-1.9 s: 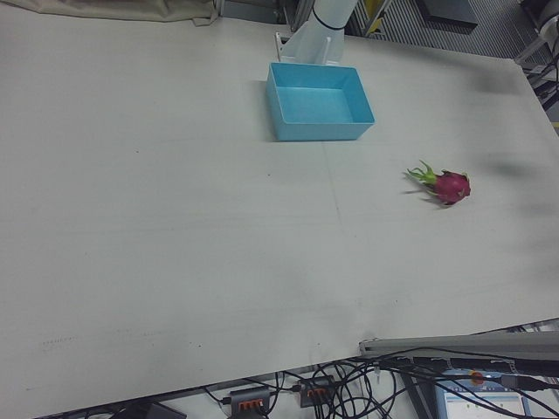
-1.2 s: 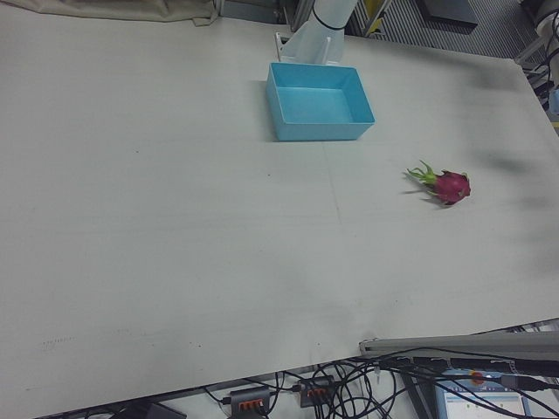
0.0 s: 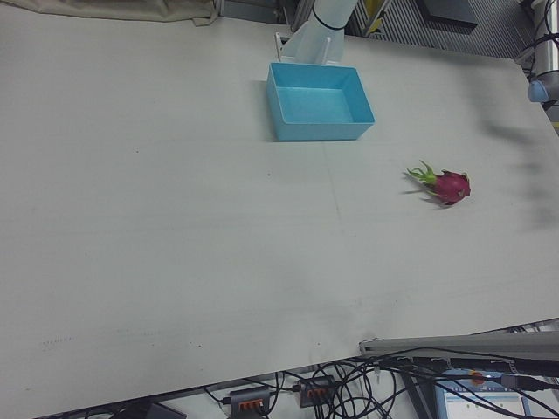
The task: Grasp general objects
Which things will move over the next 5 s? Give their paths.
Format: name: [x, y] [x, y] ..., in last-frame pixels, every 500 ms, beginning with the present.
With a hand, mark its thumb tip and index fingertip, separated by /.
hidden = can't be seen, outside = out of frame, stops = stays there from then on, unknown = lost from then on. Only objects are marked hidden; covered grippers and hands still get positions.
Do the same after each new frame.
white five-fingered robot hand: outside outside outside [537, 135]/[557, 156] [528, 135]/[547, 157] [517, 134]/[531, 157] [521, 129]/[534, 150] [525, 123]/[537, 142] [527, 121]/[540, 139] stops

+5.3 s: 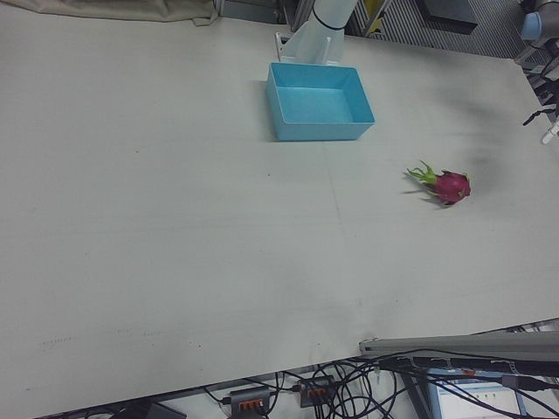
white five-fingered robot hand: [523, 125]/[543, 142] [511, 124]/[524, 142] [484, 129]/[493, 149] [456, 134]/[463, 156] [451, 144]/[456, 169] [446, 155]/[450, 182] [442, 163]/[444, 192] [440, 167]/[438, 195] [438, 171]/[434, 199] [437, 173]/[433, 203] [437, 174]/[430, 202]

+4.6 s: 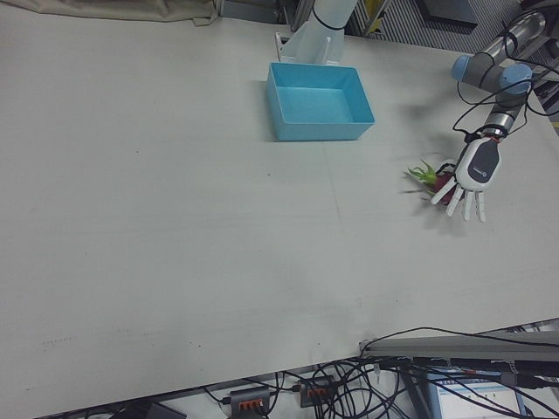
pink dragon fruit: [444, 184] [443, 184] [443, 184] [444, 183] [444, 180] [444, 177] [447, 173] [449, 168] [443, 160] [432, 150] [422, 140]
white five-fingered robot hand: [437, 173]/[432, 203] [437, 174]/[429, 202] [437, 175]/[430, 204] [438, 175]/[433, 206] [438, 173]/[432, 204] [438, 171]/[432, 201] [437, 167]/[436, 194] [437, 163]/[441, 186] [431, 155]/[435, 177] [422, 144]/[424, 166] [413, 133]/[413, 155]

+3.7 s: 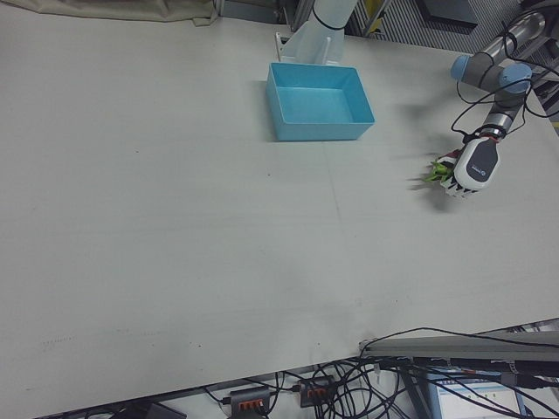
pink dragon fruit: [450, 167] [439, 157] [429, 147] [419, 137] [408, 127] [398, 117] [387, 107] [377, 97] [366, 87] [356, 77] [343, 80]
white five-fingered robot hand: [437, 162]/[442, 184] [428, 151]/[431, 173] [419, 140]/[421, 163] [410, 129]/[410, 152] [402, 118]/[399, 141] [393, 107]/[389, 130] [384, 96]/[378, 119] [375, 85]/[368, 109] [366, 74]/[357, 98] [358, 63]/[346, 87] [358, 58]/[344, 96]

